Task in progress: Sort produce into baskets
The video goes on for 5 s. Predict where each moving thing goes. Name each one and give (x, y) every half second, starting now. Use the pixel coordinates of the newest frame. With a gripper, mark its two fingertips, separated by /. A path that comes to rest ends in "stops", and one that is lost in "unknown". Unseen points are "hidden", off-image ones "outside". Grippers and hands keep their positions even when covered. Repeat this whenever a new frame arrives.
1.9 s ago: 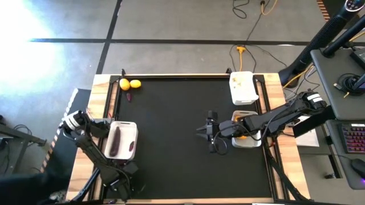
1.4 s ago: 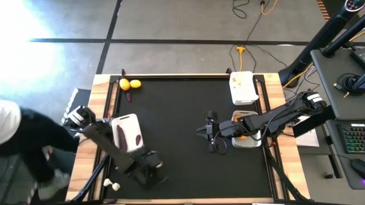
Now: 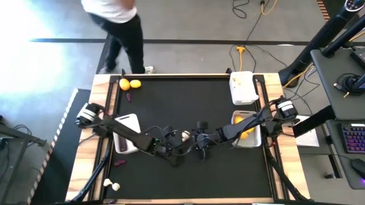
white garlic bulb: (185, 136) hidden hidden hidden hidden hidden hidden hidden hidden (247, 92) (247, 92)
left gripper: (184, 133)/(187, 140) (171, 137)/(177, 142) (159, 141)/(166, 143) (159, 131)/(164, 136) (159, 126)/(164, 131) (159, 122)/(164, 128) (158, 119)/(164, 124) (161, 128)/(166, 134) (164, 139)/(170, 147) (152, 164)/(149, 172) (128, 191)/(114, 195)
right gripper: (185, 133)/(186, 142) (178, 129)/(178, 137) (170, 125)/(169, 132) (172, 120)/(171, 127) (185, 104)/(184, 110) (210, 93)/(207, 99) (237, 90)/(233, 95) (230, 98)/(226, 103) (215, 107)/(211, 115) (200, 112)/(197, 121) (192, 111)/(189, 120)

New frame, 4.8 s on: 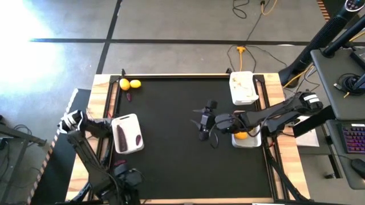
left gripper: (131, 192)/(116, 197) (123, 188)/(111, 193) (121, 186)/(111, 190) (120, 185)/(112, 189) (129, 184)/(122, 188) (144, 183)/(138, 187) (151, 169)/(146, 174) (158, 154)/(155, 160) (164, 140)/(163, 146) stops
right gripper: (193, 110)/(190, 120) (190, 111)/(189, 120) (194, 113)/(192, 121) (194, 113)/(192, 121) (194, 113)/(192, 122) (195, 113)/(193, 122) (187, 122)/(186, 131) (179, 131)/(179, 139) (171, 140)/(172, 148) (185, 123)/(184, 131) (199, 107)/(197, 114)

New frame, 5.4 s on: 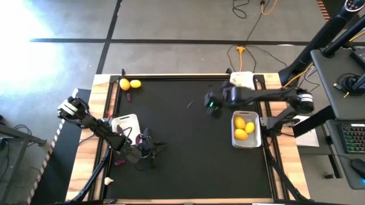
left gripper: (167, 143)/(164, 150) (167, 143)/(164, 150) (155, 155)/(150, 160) (137, 183)/(124, 186) (127, 194)/(113, 198) (119, 185)/(108, 190) (114, 179)/(106, 186) (112, 178)/(106, 185) (111, 177)/(106, 184) (138, 168)/(134, 174) (183, 152)/(182, 159)
right gripper: (210, 93)/(208, 100) (249, 91)/(243, 96) (250, 89)/(242, 95) (238, 90)/(231, 99) (215, 106)/(212, 116) (205, 119)/(203, 130) (203, 121)/(200, 133) (202, 121)/(200, 134) (202, 121)/(200, 134) (204, 128)/(203, 140) (208, 138)/(209, 152)

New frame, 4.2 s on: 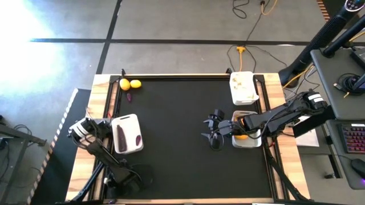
white garlic bulb: (108, 181) hidden hidden hidden (194, 149) hidden hidden hidden hidden hidden (254, 97)
left gripper: (111, 177)/(106, 184) (156, 162)/(153, 168) (191, 148)/(190, 155) (185, 143)/(185, 152) (179, 139)/(179, 150) (175, 144)/(177, 157) (172, 152)/(175, 166) (168, 161)/(173, 175) (159, 173)/(158, 185) (147, 186)/(140, 194) (136, 199)/(122, 203)
right gripper: (202, 121)/(200, 134) (206, 132)/(206, 145) (207, 140)/(209, 154) (201, 142)/(202, 153) (195, 144)/(196, 152) (207, 131)/(207, 138) (225, 115)/(222, 120) (243, 98)/(238, 102) (241, 97)/(235, 103) (233, 100)/(228, 108) (226, 104)/(222, 113)

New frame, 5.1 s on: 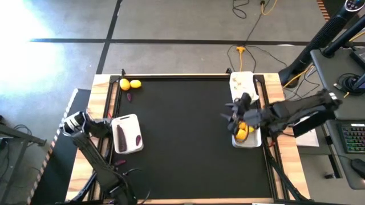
left gripper: (133, 202)/(119, 204) (127, 200)/(114, 201) (121, 197)/(110, 196) (118, 198)/(109, 196) (117, 199)/(108, 198) (117, 200)/(109, 198) (117, 199)/(109, 198) (117, 200)/(109, 198) (116, 203)/(106, 201) stops
right gripper: (225, 104)/(220, 114) (216, 111)/(212, 122) (208, 118)/(204, 129) stops

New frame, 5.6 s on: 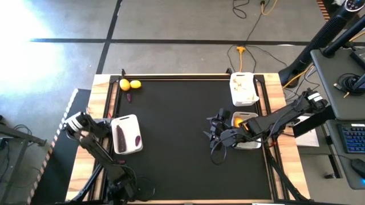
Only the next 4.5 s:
right gripper: (206, 118)/(203, 131) (205, 119)/(201, 131) (204, 119)/(200, 131) (196, 125)/(193, 138) (184, 135)/(184, 148) (173, 145)/(175, 158) stops

